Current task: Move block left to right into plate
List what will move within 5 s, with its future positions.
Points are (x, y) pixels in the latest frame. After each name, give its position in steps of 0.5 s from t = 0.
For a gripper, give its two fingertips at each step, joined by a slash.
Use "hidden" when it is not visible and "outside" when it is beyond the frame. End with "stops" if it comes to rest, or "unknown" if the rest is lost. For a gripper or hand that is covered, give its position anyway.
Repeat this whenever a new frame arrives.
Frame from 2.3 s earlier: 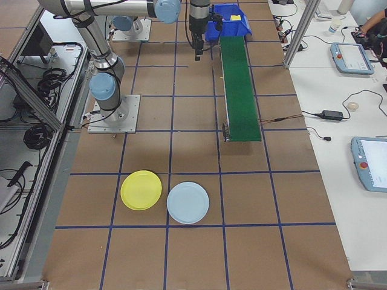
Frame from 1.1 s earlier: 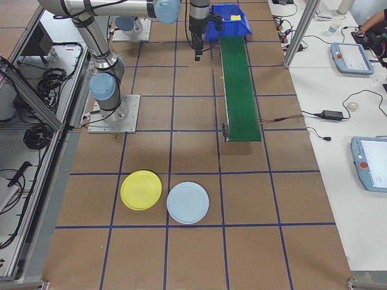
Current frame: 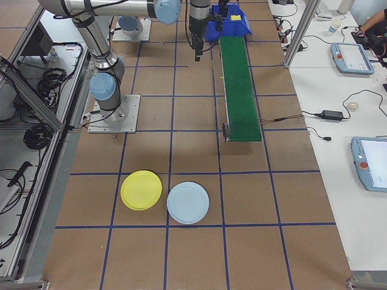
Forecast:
purple block: hidden hidden hidden hidden (233, 9) (233, 19) (233, 30) (233, 40) (234, 43) (234, 46) (235, 50)
robot's left gripper: (221, 16)/(224, 24) (219, 24)/(221, 28) (222, 22)/(223, 24) (227, 8)/(228, 11) (233, 8)/(233, 11) (234, 25)/(234, 29) (233, 32)/(232, 39) (231, 23)/(230, 31) (232, 9)/(232, 17) (239, 10)/(240, 18) (241, 12)/(241, 20)

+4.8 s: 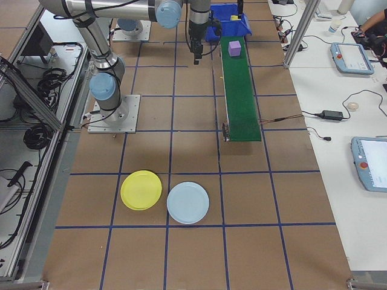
purple block: (235, 48) (235, 52) (236, 55) (236, 59) (237, 64) (237, 68) (238, 72) (239, 76) (239, 80) (240, 85) (240, 89)
yellow block: (236, 19) (236, 19) (236, 19) (232, 13) (228, 7) (228, 12) (230, 23) (232, 35) hidden hidden hidden
robot's left gripper: (241, 11)/(241, 19) (240, 15)/(240, 22) (238, 22)/(238, 26) (238, 18)/(238, 22) (232, 5)/(232, 8) (227, 10)/(227, 13) (233, 28)/(233, 31) (235, 34)/(235, 41) (236, 29)/(236, 37) (228, 5)/(228, 13) outside
robot's right gripper: (193, 53)/(196, 65) (192, 54)/(196, 66) (192, 55)/(195, 66) (192, 55)/(195, 66) (192, 55)/(195, 66) (192, 55)/(195, 67) (191, 56)/(195, 67) (192, 56)/(195, 67) (192, 56)/(195, 67) (214, 67)/(218, 79) (237, 77)/(241, 91)

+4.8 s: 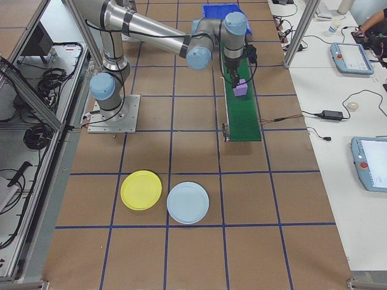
purple block: (240, 88) (240, 92) (241, 96) (241, 99) (241, 101) (240, 104) (239, 108) (223, 135) (198, 174) (178, 206) (178, 206)
yellow block: hidden hidden hidden (237, 56) (237, 59) hidden hidden hidden hidden (239, 78) hidden
robot's right gripper: (229, 74)/(233, 88) (243, 81)/(246, 96) (244, 89)/(247, 104) (243, 92)/(246, 107) (242, 91)/(244, 105) (239, 102)/(240, 106) (240, 117)/(240, 118) (213, 165)/(215, 168) (178, 190)/(185, 209) (182, 187)/(189, 206) (219, 139)/(224, 156)

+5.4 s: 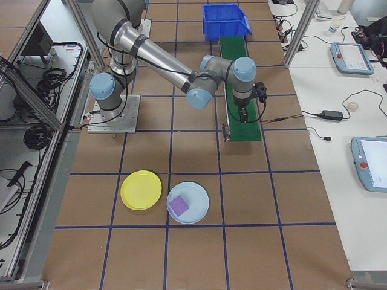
yellow block: hidden hidden (242, 98) (242, 100) (238, 108) (204, 136) (171, 163) (141, 187) stops
robot's right gripper: (239, 105)/(243, 121) (249, 91)/(251, 107) (245, 90)/(244, 106) (243, 90)/(242, 105) (245, 107)/(245, 110) (239, 119)/(241, 123) (184, 168)/(185, 172) (146, 174)/(143, 194) (147, 175)/(145, 194) (191, 149)/(195, 166) (222, 85)/(226, 98)

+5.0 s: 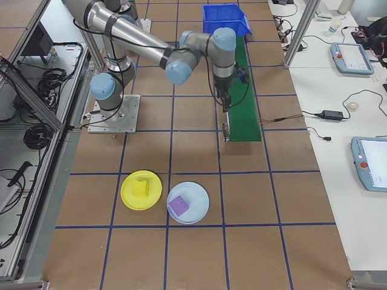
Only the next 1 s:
robot's right gripper: (221, 91)/(226, 104) (222, 41)/(224, 54) (217, 40)/(219, 53)

